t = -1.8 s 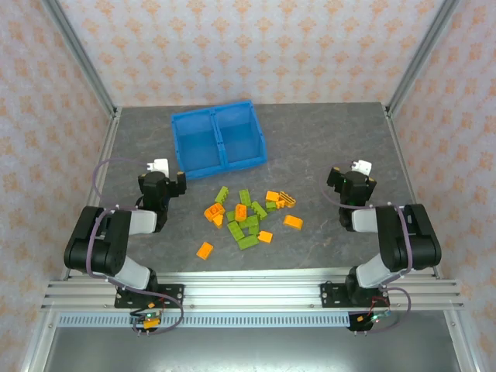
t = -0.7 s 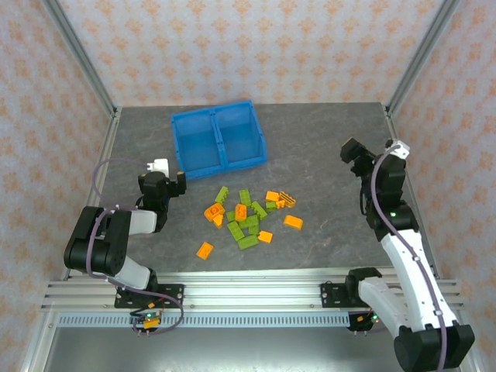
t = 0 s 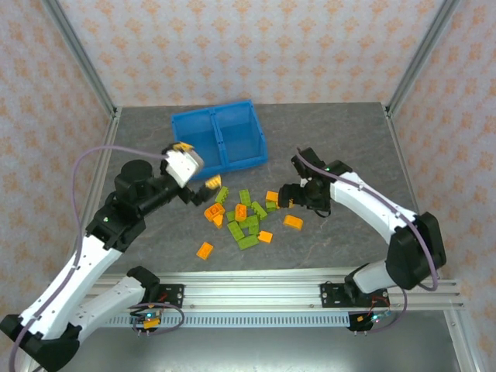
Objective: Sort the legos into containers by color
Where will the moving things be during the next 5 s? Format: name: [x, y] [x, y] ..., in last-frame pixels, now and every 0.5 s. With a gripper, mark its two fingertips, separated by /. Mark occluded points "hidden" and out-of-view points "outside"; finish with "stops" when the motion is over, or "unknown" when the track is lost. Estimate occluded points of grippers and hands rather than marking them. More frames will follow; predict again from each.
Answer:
long orange lego brick: [287, 199] hidden hidden [263, 144] [246, 135] [237, 132] [242, 137] [247, 143] stops
robot's left gripper: [193, 149]/[218, 175] [220, 199]/[220, 232] [218, 203]/[218, 234] [216, 193]/[220, 225] [201, 174]/[217, 203] [201, 174]/[216, 202] [201, 174]/[216, 202] [203, 175]/[218, 204] [207, 179]/[219, 209] stops
robot's right gripper: [285, 203]/[313, 206] [288, 205]/[304, 199] [287, 204]/[295, 200] [279, 174]/[284, 172] [238, 138]/[242, 138] [231, 143]/[238, 143] [234, 132]/[245, 133] [266, 171]/[282, 174] [259, 190]/[278, 195] [267, 192]/[277, 195] [256, 159]/[267, 159]

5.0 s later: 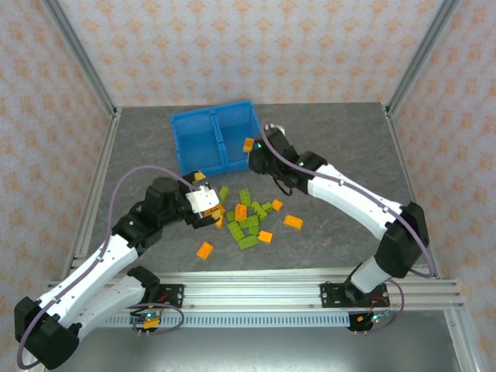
green lego brick: [222, 195] [222, 195] [222, 195] [222, 195] hidden hidden hidden hidden hidden hidden [199, 157]
robot's left gripper: [205, 179]/[218, 208] [199, 168]/[218, 195] [194, 165]/[216, 188] [191, 164]/[216, 184] [207, 169]/[231, 181] [218, 192]/[231, 197] [224, 194]/[228, 196] [213, 151]/[218, 152] [199, 145]/[204, 145] [197, 143]/[206, 143] [186, 121]/[208, 134]
robot's right gripper: [255, 158]/[266, 158] [242, 138]/[251, 140] [232, 134]/[245, 139] [245, 127]/[260, 133] [284, 187]/[310, 188] [279, 198]/[305, 197] [289, 194]/[316, 195] [308, 184]/[334, 191] [297, 168]/[327, 171] [288, 166]/[317, 168] [250, 191]/[273, 192]

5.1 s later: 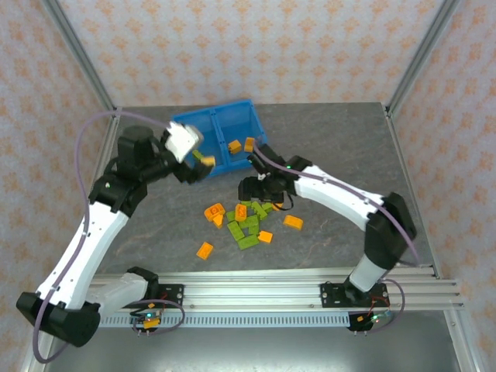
rectangular orange lego brick: [241, 212] [241, 212] [243, 210] hidden hidden hidden [236, 154] [236, 154] [236, 154] hidden hidden
green lego brick: [245, 198] hidden hidden hidden [245, 198] [245, 198] [245, 198] [245, 198] [244, 197] [238, 192] [227, 180]
robot's left gripper: [193, 136]/[212, 157] [208, 182]/[215, 214] [210, 181]/[216, 213] [201, 164]/[218, 193] [187, 154]/[212, 174] [188, 155]/[213, 174] [178, 152]/[207, 159] [216, 175]/[239, 170] [233, 194]/[249, 190] [238, 200]/[247, 198] [212, 154]/[221, 151]
robot's right gripper: [244, 195]/[266, 197] [235, 209]/[250, 210] [239, 209]/[247, 210] [243, 134]/[252, 134] [240, 133]/[248, 132] [237, 138]/[250, 139] [259, 129]/[281, 130] [293, 187]/[323, 182] [297, 193]/[327, 187] [300, 193]/[330, 186] [293, 194]/[322, 188]

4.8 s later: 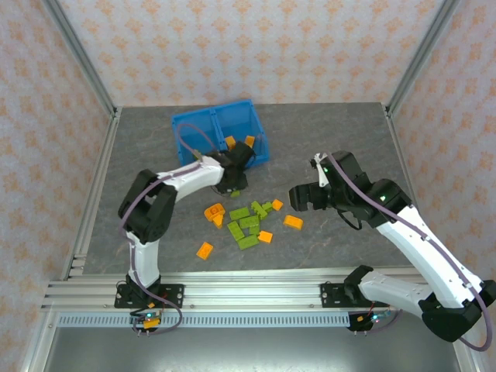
green lego brick: [234, 189] [216, 166] [202, 147] [206, 145] stops
small orange lego brick: [277, 205] [277, 205] [277, 205] [277, 205] [277, 205] [277, 205] [276, 200] [276, 194] hidden hidden hidden
robot's left gripper: [229, 187]/[238, 185] [189, 132]/[198, 128] [191, 144]/[205, 139] [182, 113]/[201, 107] [230, 183]/[237, 213] [230, 205]/[227, 237] [230, 204]/[227, 236] [226, 194]/[227, 226] [212, 181]/[219, 211] [211, 179]/[219, 209] [208, 175]/[220, 204]
robot's right gripper: [295, 195]/[325, 188] [292, 193]/[321, 188] [292, 192]/[322, 188] [289, 182]/[319, 184] [275, 196]/[298, 205] [270, 197]/[286, 206] [276, 203]/[283, 207] [266, 165]/[274, 168] [245, 117]/[252, 118] [235, 127]/[246, 129] [238, 121]/[252, 124]

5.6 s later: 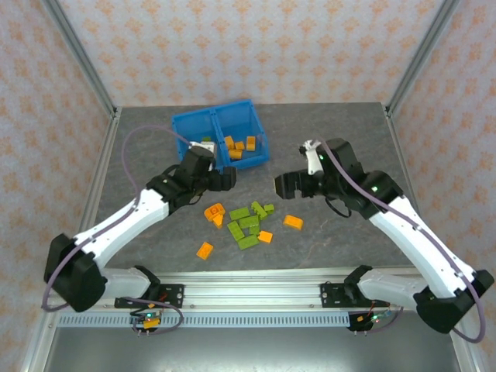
rounded orange printed lego: [214, 211] [214, 211] [214, 211] hidden hidden hidden hidden [239, 129] stops
green lego brick: [259, 210] [259, 210] [259, 210] [259, 210] [259, 210] [259, 210] [259, 210] [259, 210] [259, 210] [254, 205] [251, 203]
robot's left gripper: [203, 171]/[231, 172] [202, 213]/[226, 200] [204, 219]/[224, 208] [206, 217]/[221, 209] [223, 142]/[241, 136] [227, 124]/[243, 120] [228, 122]/[247, 119] [214, 96]/[239, 98] [219, 182]/[227, 215] [227, 200]/[226, 233] [228, 199]/[227, 232]
robot's right gripper: [279, 182]/[306, 175] [276, 196]/[302, 187] [275, 197]/[301, 187] [273, 195]/[298, 187] [270, 192]/[295, 187] [277, 187]/[303, 183] [278, 185]/[304, 182] [276, 188]/[301, 191] [265, 207]/[283, 212] [258, 203]/[274, 211] [262, 195]/[276, 201]

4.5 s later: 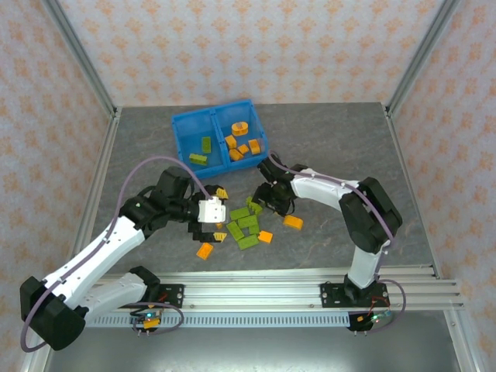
small green lego brick: [270, 207] hidden hidden hidden hidden [195, 168] stops
robot's left gripper: [227, 200]/[226, 233] [228, 199]/[227, 232] [228, 199]/[227, 232] [203, 165]/[221, 193] [140, 152]/[175, 159] [144, 153]/[178, 160] [149, 155]/[182, 159] [180, 203]/[204, 192] [204, 222]/[225, 211] [215, 221]/[229, 214] [211, 221]/[222, 216]
robot's right gripper: [258, 203]/[274, 211] [262, 195]/[276, 201] [268, 198]/[275, 200] [229, 165]/[236, 166] [196, 158]/[203, 159] [190, 153]/[201, 155] [210, 139]/[223, 140] [270, 201]/[295, 189] [257, 215]/[280, 202] stops

